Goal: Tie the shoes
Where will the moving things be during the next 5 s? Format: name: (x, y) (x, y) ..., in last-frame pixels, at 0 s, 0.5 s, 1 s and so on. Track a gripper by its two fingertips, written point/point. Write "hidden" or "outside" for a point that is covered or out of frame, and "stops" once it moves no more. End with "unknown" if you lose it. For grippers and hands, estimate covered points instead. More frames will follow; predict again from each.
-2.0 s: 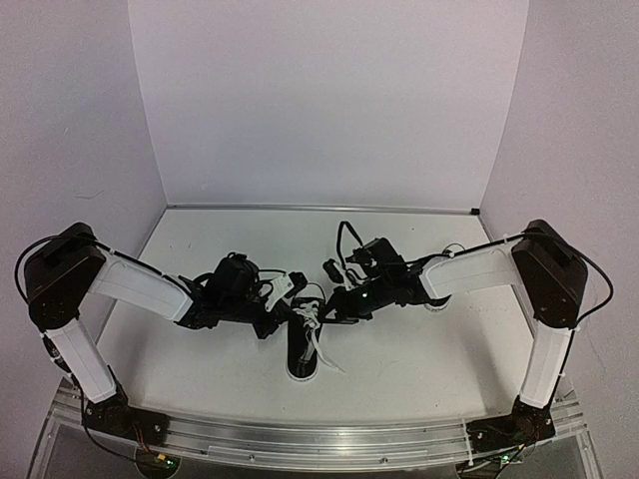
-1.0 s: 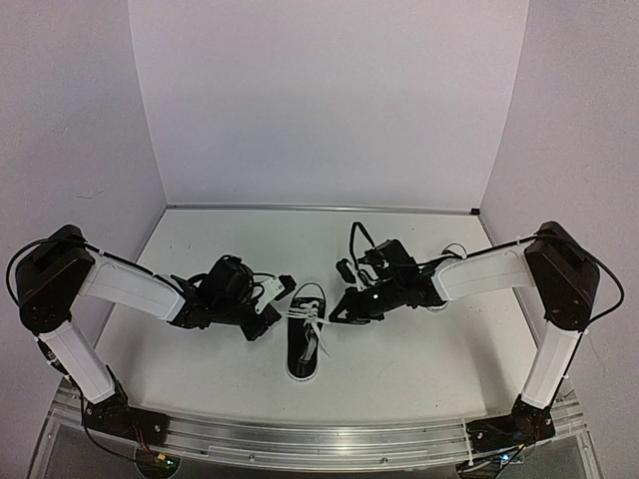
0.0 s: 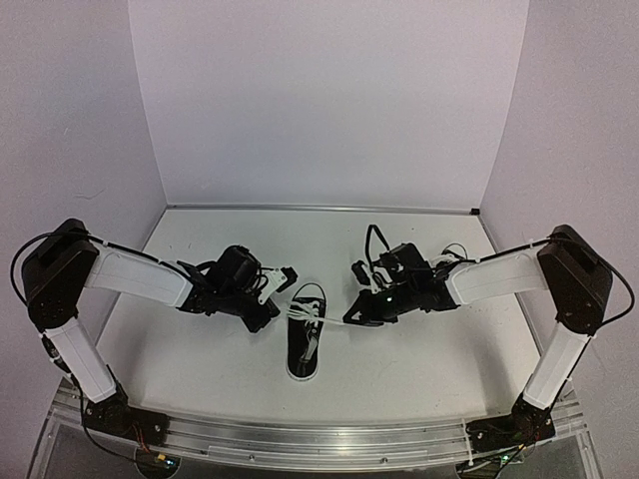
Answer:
left gripper: (280, 311)/(280, 313) (275, 309)/(275, 311) (269, 305)/(270, 316) (286, 280)/(291, 291) (297, 304)/(294, 312) (309, 302)/(305, 309) (309, 303)/(299, 314) (309, 304)/(294, 319) (307, 300)/(296, 311) (304, 294)/(301, 299) (302, 295)/(300, 298)
right gripper: (343, 319)/(344, 322) (340, 317)/(341, 320) (333, 318)/(335, 323) (330, 316)/(332, 321) (336, 309)/(338, 313) (341, 310)/(342, 314) (344, 309)/(345, 313) (347, 309)/(348, 313) (344, 308)/(346, 312) (339, 307)/(343, 312) (353, 328)/(355, 333)

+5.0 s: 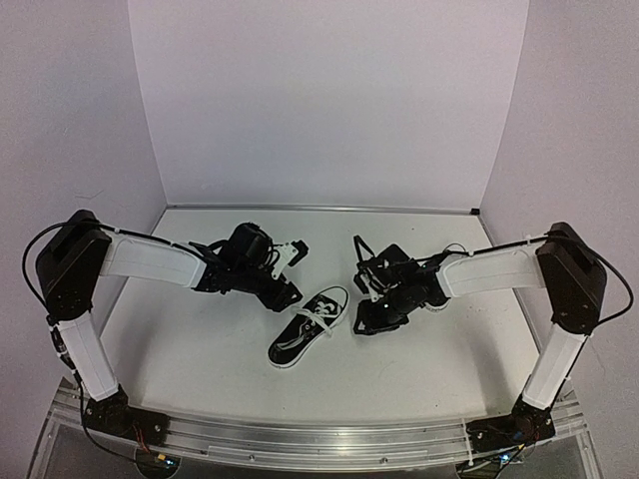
left gripper: (302, 295)/(300, 298) (295, 312)/(294, 319) (291, 327)/(292, 336) (290, 323)/(291, 327) (289, 319)/(290, 323) (288, 318)/(288, 322) (283, 316)/(282, 319) (287, 312)/(286, 315) stops
right gripper: (353, 328)/(355, 333) (343, 320)/(345, 325) (338, 314)/(339, 318) (339, 284)/(340, 288) (334, 305)/(335, 308) (343, 313)/(344, 317) (344, 320)/(345, 324) (333, 325)/(335, 330) (328, 331)/(330, 336) stops

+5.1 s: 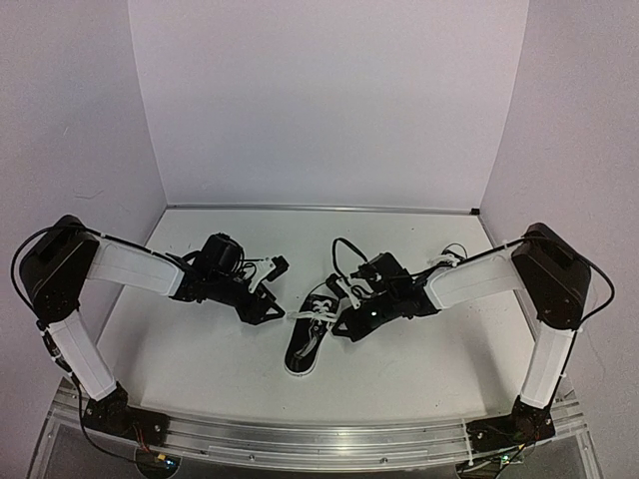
left gripper: (285, 312)/(284, 315) (283, 311)/(285, 322) (283, 303)/(290, 324) (283, 300)/(290, 318) (288, 301)/(292, 311) (289, 305)/(292, 309) (290, 305)/(292, 308) (288, 324)/(290, 327) (288, 335)/(290, 338) stops
right gripper: (332, 330)/(333, 334) (334, 330)/(337, 334) (337, 329)/(340, 334) (337, 330)/(340, 335) (337, 330)/(340, 335) (335, 326)/(337, 331) (351, 331)/(352, 335) (340, 327)/(341, 331) (335, 328)/(336, 332) (330, 321)/(331, 325) (328, 319)/(330, 323)

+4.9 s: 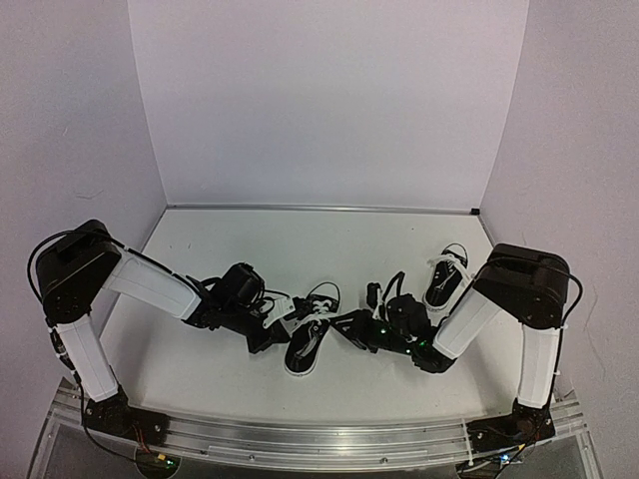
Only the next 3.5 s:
left gripper: (289, 336)/(291, 339) (289, 336)/(291, 339) (288, 335)/(290, 338) (284, 321)/(286, 323) (281, 306)/(282, 308) (279, 303)/(282, 308) (278, 305)/(284, 313) (278, 305)/(285, 315)
right gripper: (329, 319)/(330, 323) (328, 318)/(330, 321) (329, 317)/(331, 320) (337, 317)/(338, 320) (344, 317)/(345, 320) (339, 314)/(340, 317) (329, 309)/(330, 313) (324, 307)/(326, 311)

